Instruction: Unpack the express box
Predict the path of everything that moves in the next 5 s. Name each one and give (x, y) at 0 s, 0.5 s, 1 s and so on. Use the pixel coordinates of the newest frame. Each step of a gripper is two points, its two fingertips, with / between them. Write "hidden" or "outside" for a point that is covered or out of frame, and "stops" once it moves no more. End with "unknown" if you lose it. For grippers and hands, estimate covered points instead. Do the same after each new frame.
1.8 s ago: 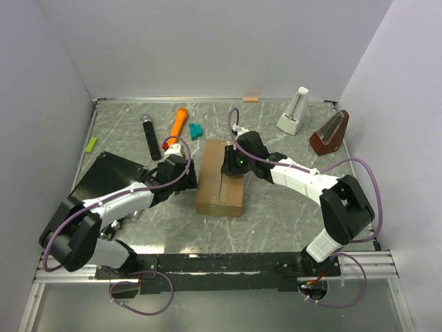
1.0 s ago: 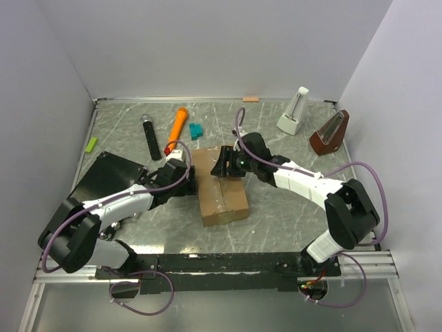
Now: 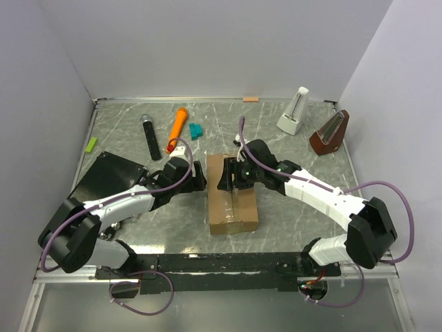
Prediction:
brown cardboard box: (231, 194) (231, 194) (231, 194) (229, 194) (227, 193) (223, 190) (221, 192) (223, 195) (223, 195) stops
robot's left gripper: (187, 183)/(205, 181) (187, 185)/(205, 184) (188, 186)/(206, 184) (188, 186)/(206, 184) (187, 186)/(205, 184) (187, 172)/(208, 174) (196, 181)/(217, 189) (199, 187)/(221, 199) (200, 187)/(216, 196) (201, 190)/(211, 195) (196, 187)/(210, 194)
robot's right gripper: (218, 187)/(231, 185) (216, 188)/(231, 187) (213, 189)/(227, 190) (217, 187)/(223, 188) (217, 188)/(218, 188) (219, 186)/(219, 186) (218, 187)/(218, 187) (219, 186)/(219, 186) (220, 186)/(220, 186) (219, 186)/(226, 189) (227, 188)/(229, 188)

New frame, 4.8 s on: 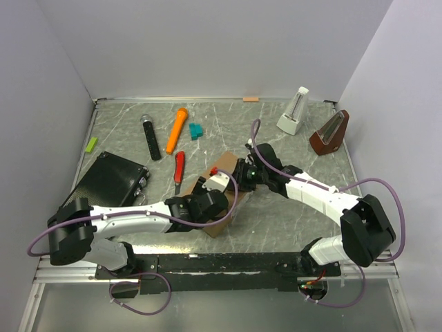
brown cardboard box: (221, 194) (218, 192) (216, 190) (216, 190) (216, 190) (216, 190) (216, 189) (216, 188) (215, 187) (212, 185) (214, 176)
robot's left gripper: (200, 190)/(210, 195) (195, 185)/(208, 192) (189, 177)/(202, 183) (187, 169)/(206, 179) (191, 176)/(208, 195) (195, 173)/(209, 190) (196, 175)/(204, 186) (198, 178)/(203, 184) (189, 168)/(195, 173) (188, 169)/(190, 171) (189, 169)/(190, 169)
robot's right gripper: (225, 187)/(228, 188) (226, 187)/(228, 188) (223, 185)/(225, 185) (222, 186)/(225, 186) (221, 186)/(225, 186) (221, 186)/(225, 186) (221, 186)/(225, 186) (221, 185)/(224, 185) (221, 186)/(224, 186) (222, 185)/(229, 185) (236, 180)/(245, 180)

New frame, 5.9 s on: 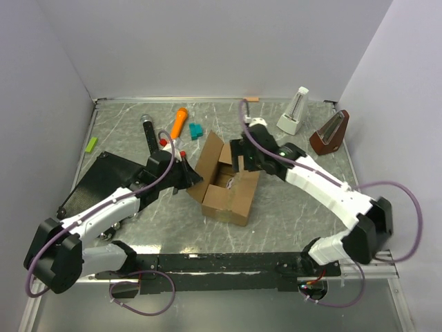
robot's left gripper: (201, 179)/(202, 179) (200, 180)/(200, 180) (198, 181)/(198, 181) (196, 182)/(197, 182) (196, 182)/(196, 182) (195, 181)/(195, 181) (195, 181)/(195, 181) (181, 188)/(193, 183) (174, 160)/(187, 158) (203, 175)/(214, 174) (193, 179)/(206, 177)
robot's right gripper: (235, 165)/(258, 162) (232, 172)/(254, 163) (236, 172)/(257, 164) (253, 166)/(259, 165) (259, 180)/(274, 180) (251, 165)/(271, 166) (241, 172)/(258, 171) (245, 177)/(254, 177) stops

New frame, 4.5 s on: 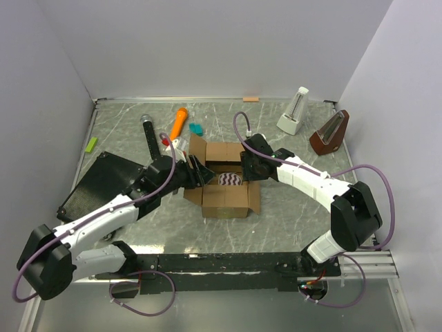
brown cardboard box: (227, 179) (227, 180) (227, 182) (233, 196) (236, 203) (237, 203) (238, 203) stops
purple zigzag-striped sponge: (231, 186) (230, 187) (230, 188) (231, 201) (233, 207) (234, 208) (234, 207) (234, 207) (228, 210) stops
robot's left gripper: (204, 175)/(215, 174) (194, 178)/(207, 176) (202, 178)/(207, 178) (212, 172)/(215, 173) (219, 178)/(221, 179) (218, 177)/(219, 179) (219, 178)/(220, 180) (218, 178)/(219, 180) (213, 180)/(214, 181) stops
robot's right gripper: (244, 178)/(254, 177) (243, 178)/(253, 178) (244, 186)/(250, 186) (244, 185)/(262, 184) (245, 180)/(268, 173) (248, 181)/(270, 173) (254, 176)/(276, 170) (268, 166)/(280, 166) (266, 172)/(285, 175) (269, 165)/(290, 170) (252, 162)/(262, 161)

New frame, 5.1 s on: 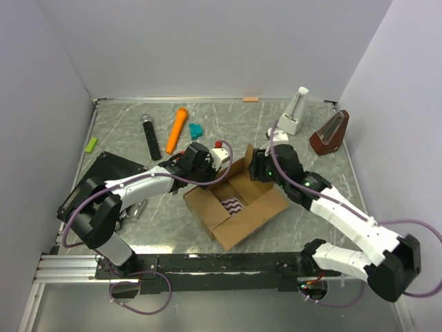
brown cardboard box: (235, 200) (236, 200) (237, 201) (232, 194) (228, 182) (232, 181) (233, 181) (233, 181) (233, 181) (233, 181) (230, 179)
purple zigzag-striped sponge: (228, 210) (229, 210) (229, 210) (223, 203) (215, 190) (222, 187) stops
robot's left gripper: (213, 180)/(214, 181) (214, 180)/(215, 181) (214, 180)/(215, 181) (213, 175)/(214, 176) (204, 151)/(215, 156) (201, 143)/(223, 150) (211, 168)/(234, 175) (194, 168)/(217, 174) (188, 159)/(212, 162) (165, 166)/(185, 163) (176, 171)/(195, 168)
robot's right gripper: (249, 167)/(261, 166) (254, 173)/(275, 172) (261, 181)/(272, 181) (266, 186)/(266, 186) (261, 186)/(261, 186) (271, 192)/(271, 192) stops

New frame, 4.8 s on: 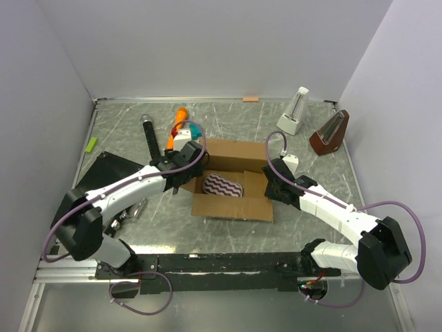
brown cardboard box: (231, 181) (227, 177) (228, 178) (228, 178) (228, 179) (229, 180) (230, 181) (232, 182) (235, 184) (238, 187) (239, 189)
robot's left gripper: (178, 169)/(195, 167) (169, 166)/(191, 162) (160, 141)/(183, 134) (203, 155)/(219, 155) (186, 166)/(206, 165) (180, 176)/(198, 175) (193, 181)/(194, 181) (193, 181)/(194, 181) (195, 184)/(195, 184) (198, 187)/(198, 187) (200, 188)/(201, 189)
robot's right gripper: (271, 192)/(271, 192) (268, 191)/(268, 191) (269, 192)/(269, 192) (268, 191)/(268, 191) (268, 191)/(268, 191) (269, 191)/(269, 191) (269, 192)/(269, 192) (261, 174)/(276, 176) (236, 185)/(254, 180) (228, 192)/(245, 185) (219, 196)/(237, 187)

